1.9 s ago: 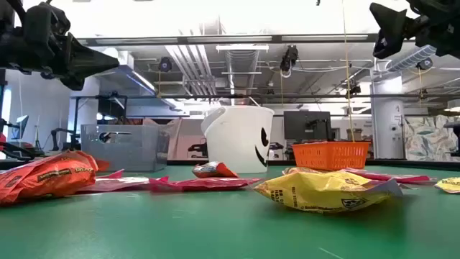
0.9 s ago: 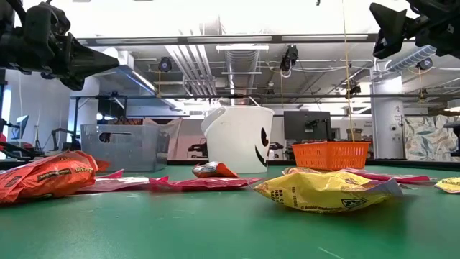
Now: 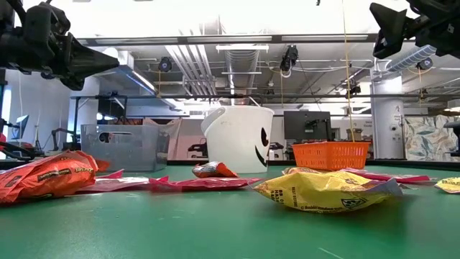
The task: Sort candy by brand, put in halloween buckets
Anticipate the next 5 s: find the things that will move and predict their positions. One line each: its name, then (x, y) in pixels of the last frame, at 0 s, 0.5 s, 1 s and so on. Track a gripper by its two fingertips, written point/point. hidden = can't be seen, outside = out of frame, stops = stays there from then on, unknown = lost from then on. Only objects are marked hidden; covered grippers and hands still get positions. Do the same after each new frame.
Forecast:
yellow candy packet: (303, 174) (303, 174) (303, 174) (303, 174) (303, 174) (303, 174) (303, 174) (302, 173) (272, 96) (246, 76) hidden
left gripper: (119, 64)/(117, 60) (119, 64)/(117, 60) (119, 60)/(117, 56) (120, 59)/(117, 54) (123, 44)/(120, 39) (131, 19)/(128, 14) (150, 9)/(147, 4) (167, 11)/(164, 6) (167, 11)/(164, 6) (170, 13)/(167, 7) (174, 17)/(172, 11)
right gripper: (370, 8)/(372, 4) (370, 8)/(372, 4) (371, 3)/(374, 1) (358, 12)/(363, 11) (334, 69)/(339, 66) (313, 126)/(313, 122) (309, 163)/(303, 158) (310, 173)/(304, 170) (276, 93)/(273, 89) (251, 73)/(249, 69) (242, 81)/(240, 77)

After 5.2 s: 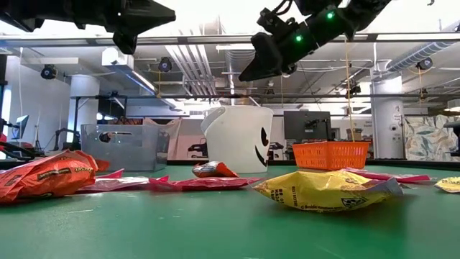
orange candy packet: (214, 170) (214, 170) (214, 170) (216, 170) (227, 170) (238, 170) (242, 170) (242, 170) (242, 170) (243, 170) (239, 146)
left gripper: (175, 18)/(173, 12) (185, 38)/(185, 36) (204, 100)/(210, 97) (217, 161)/(228, 150) (215, 135)/(223, 127) (214, 108)/(219, 104) (206, 70)/(210, 68) (238, 150)/(246, 137) (242, 173)/(247, 161) (243, 173)/(247, 168) (235, 147)/(240, 144)
right gripper: (241, 81)/(239, 77) (270, 68)/(264, 60) (297, 54)/(295, 41) (298, 66)/(297, 55) (299, 66)/(297, 54) (299, 66)/(297, 54) (299, 65)/(298, 54) (300, 65)/(298, 54) (301, 64)/(300, 53) (299, 70)/(300, 58) (299, 70)/(300, 58)

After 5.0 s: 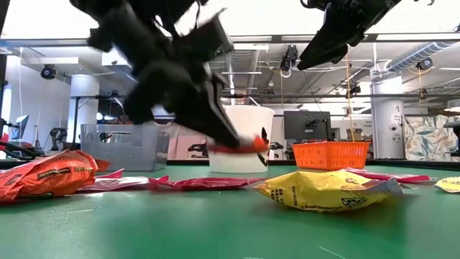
orange candy packet: (239, 146) (145, 81) (143, 118) (141, 154) (141, 162) stops
pink candy packet: (204, 184) (204, 184) (204, 184) (204, 184) (204, 184) (204, 184) (205, 184) (205, 184) (209, 176) (225, 135) (246, 96)
left gripper: (235, 147)/(240, 144) (143, 79)/(147, 77) (142, 80)/(145, 78) (140, 82)/(143, 79) (146, 65)/(148, 62) (152, 44)/(155, 40) (154, 41)/(157, 37) (154, 42)/(157, 38) (155, 44)/(158, 41) (155, 49)/(158, 45) (156, 53)/(159, 49)
right gripper: (299, 70)/(300, 58) (298, 69)/(299, 58) (298, 66)/(298, 53) (298, 63)/(298, 48) (279, 87)/(277, 74) (257, 118)/(250, 108) (246, 144)/(240, 136) (237, 169)/(233, 162) (234, 182)/(230, 176) (248, 143)/(245, 137) (266, 106)/(263, 100)

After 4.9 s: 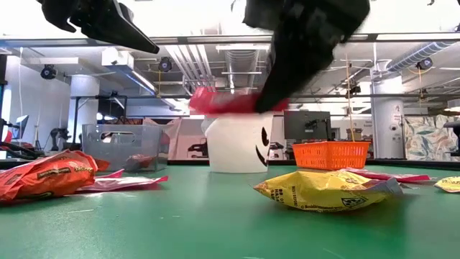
pink candy packet: (237, 102) (281, 73) (303, 88) (315, 100) (321, 107) (331, 119) (330, 119) hidden hidden hidden hidden
left gripper: (156, 53)/(159, 49) (157, 53)/(160, 49) (162, 45)/(166, 41) (164, 42)/(168, 39) (164, 43)/(167, 40) (146, 36)/(149, 32) (144, 40)/(148, 35) (151, 32)/(150, 26) (147, 13)/(142, 8) (121, 28)/(118, 21) (66, 112)/(76, 109)
right gripper: (259, 112)/(257, 106) (293, 79)/(291, 75) (314, 93)/(312, 88) (326, 104)/(324, 100) (333, 112)/(331, 107) (340, 122)/(337, 118) (339, 122)/(336, 118) (324, 108)/(316, 108) (303, 94)/(295, 88) (303, 80)/(296, 72) (304, 78)/(296, 69)

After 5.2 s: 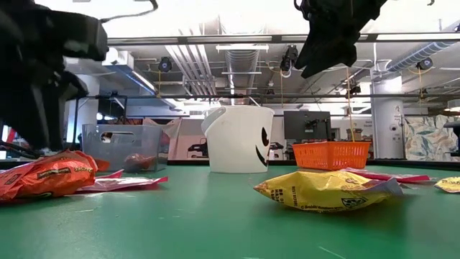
pink candy packet: (79, 179) (77, 174) (82, 159) (99, 112) (165, 23) (181, 18) (189, 21) (261, 69) (314, 126) (313, 146) hidden
left gripper: (42, 151)/(57, 151) (26, 181)/(46, 176) (47, 171)/(56, 168) (83, 120)/(91, 115) (158, 35)/(170, 20) (178, 30)/(183, 23) (182, 31)/(187, 25) (179, 29)/(183, 24) (179, 27)/(183, 21) (178, 28)/(182, 22) (177, 32)/(180, 25)
right gripper: (304, 78)/(296, 69) (304, 78)/(295, 69) (303, 79)/(295, 71) (290, 71)/(284, 63) (236, 16)/(236, 4) (206, 19)/(202, 6) (207, 9)/(205, 3) (261, 49)/(259, 45) (315, 107)/(310, 106) (319, 121)/(311, 121) (325, 107)/(321, 104)

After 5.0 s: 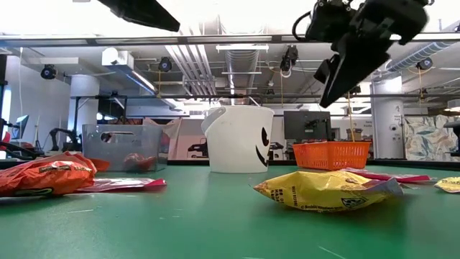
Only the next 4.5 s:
yellow candy packet: (346, 183) (346, 183) (321, 154) (296, 124) (270, 94) hidden hidden hidden hidden hidden
left gripper: (177, 32)/(180, 25) (177, 32)/(180, 25) (177, 32)/(179, 24) (176, 32)/(179, 24) (176, 32)/(179, 23) (175, 31)/(178, 22) (174, 31)/(178, 21) (173, 31)/(177, 19) (108, 79)/(122, 82) (82, 141)/(92, 132)
right gripper: (325, 107)/(321, 104) (335, 158)/(316, 163) (316, 135)/(302, 137) (298, 112)/(288, 112) (279, 90)/(275, 86) (269, 91)/(265, 87) (260, 91)/(256, 88) (250, 92)/(247, 89) (250, 75)/(247, 72) (249, 71)/(247, 68)

